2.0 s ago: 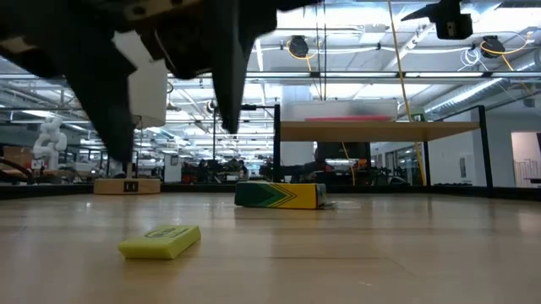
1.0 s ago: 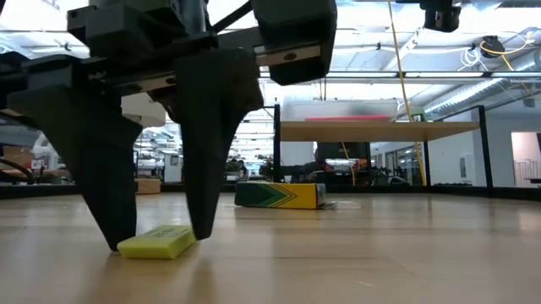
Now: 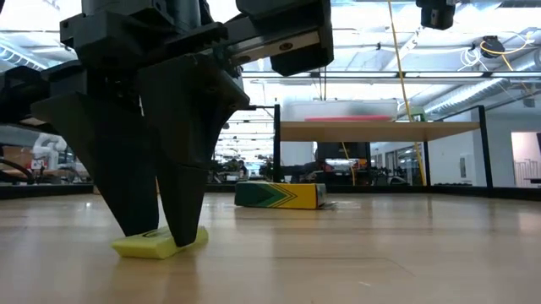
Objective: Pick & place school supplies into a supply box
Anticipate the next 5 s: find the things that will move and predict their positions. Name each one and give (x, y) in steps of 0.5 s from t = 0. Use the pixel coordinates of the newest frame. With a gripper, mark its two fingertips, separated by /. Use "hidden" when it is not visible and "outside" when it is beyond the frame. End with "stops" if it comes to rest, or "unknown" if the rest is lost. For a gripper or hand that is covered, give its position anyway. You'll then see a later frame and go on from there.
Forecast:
yellow eraser: (160, 241) (238, 205) (299, 111) (318, 45) (318, 9) (301, 4) (294, 16) (298, 44) (307, 81) (305, 103) (304, 109)
robot's left gripper: (170, 242)/(198, 238) (227, 201)/(254, 192) (288, 113)/(307, 103) (311, 49)/(323, 38) (316, 10)/outside (299, 3)/outside (287, 2)/outside (296, 45)/(301, 39) (307, 88)/(312, 84) (304, 109)/(310, 105) (301, 110)/(308, 106)
robot's right gripper: outside outside outside outside outside/(385, 8) outside/(385, 10) outside/(382, 11) stops

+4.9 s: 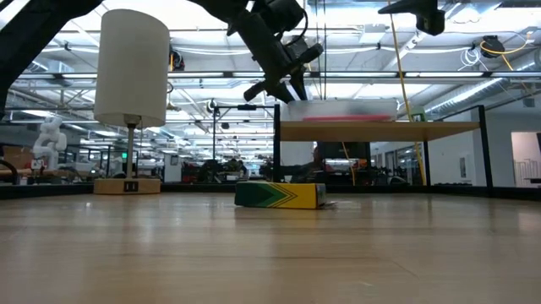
robot's left gripper: (301, 110)/(308, 106) (299, 111)/(311, 104) (296, 102)/(311, 92) (286, 57)/(298, 47) (264, 17)/(271, 5) (253, 22)/(248, 6) (247, 49)/(233, 35) (275, 91)/(252, 76) (266, 134)/(242, 129) (272, 158)/(251, 156) (272, 166)/(256, 173)

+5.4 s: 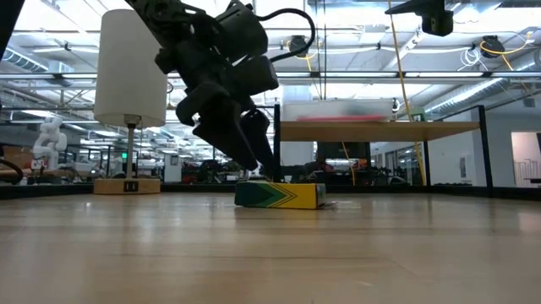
green and yellow crayon box: (280, 195) (280, 195) (279, 195) (276, 195) (277, 195) (278, 194) (283, 171) (282, 113) (282, 48) (288, 9) (298, 0)
robot's left gripper: (273, 168)/(253, 167) (271, 177)/(251, 177) (270, 185)/(249, 185) (267, 199)/(245, 202) (270, 199)/(251, 202) (269, 199)/(253, 202) (271, 187)/(257, 188) (274, 123)/(266, 116) (268, 67)/(264, 54) (274, 25)/(280, 12) (278, 8)/outside
robot's right gripper: outside/(387, 11) outside/(386, 10) outside/(386, 9) outside/(386, 9) outside/(386, 9) outside/(386, 9) outside/(386, 9) outside/(386, 9) outside/(387, 6) outside outside

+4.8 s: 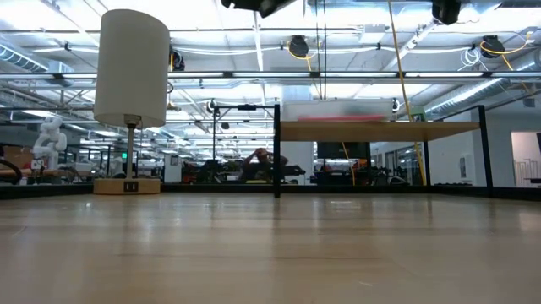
green and yellow crayon box: (286, 0) (316, 0) (330, 10) (332, 25) (328, 32) (326, 37) stops
robot's left gripper: (275, 11)/outside (296, 10)/outside (318, 28)/(331, 21) (318, 40)/(322, 30) (313, 46)/(317, 36) (311, 51)/(314, 42) (310, 52)/(314, 43) stops
robot's right gripper: outside outside outside/(389, 9) outside/(376, 35) (336, 19)/(351, 51) (336, 27)/(347, 49) (338, 31)/(345, 46) (338, 31)/(345, 46) (337, 28)/(344, 44) stops

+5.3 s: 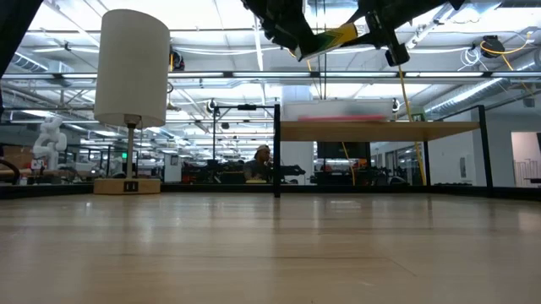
green and yellow crayon box: (327, 41) (328, 46) (328, 50) (319, 68) (311, 88) (314, 96) (315, 97) (315, 98) (316, 101) (318, 106) (320, 111)
robot's left gripper: (308, 52)/(316, 44) (300, 53)/(310, 48) (270, 54)/(281, 48) (267, 51)/(284, 35) (267, 41)/(284, 22) (267, 41)/(284, 23) (267, 41)/(284, 23) (267, 41)/(285, 23) (268, 41)/(285, 22) (269, 40)/(286, 21) (273, 37)/(290, 17)
robot's right gripper: (338, 33)/(343, 44) (339, 35)/(343, 46) (339, 36)/(343, 46) (324, 61)/(329, 70) (323, 80)/(328, 89) (323, 87)/(329, 95) (322, 84)/(330, 97) (322, 79)/(333, 97) (323, 78)/(335, 96) (330, 77)/(343, 94) (338, 69)/(350, 86)

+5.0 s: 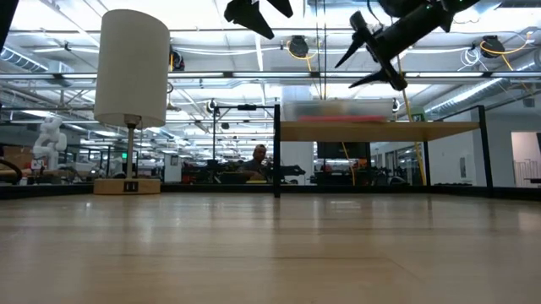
robot's left gripper: (273, 37)/(290, 17) (269, 27)/(286, 5) (260, 10)/outside outside outside outside (221, 21)/(221, 20) (213, 38)/(213, 38) (213, 35)/(213, 35) (208, 21)/(208, 20) (202, 16)/(202, 16)
robot's right gripper: (338, 69)/(350, 86) (362, 27)/(371, 47) outside/(384, 14) outside outside outside (413, 10)/(413, 10) (411, 40)/(411, 40) (422, 36)/(422, 36) (429, 46)/(429, 46) (431, 77)/(430, 77)

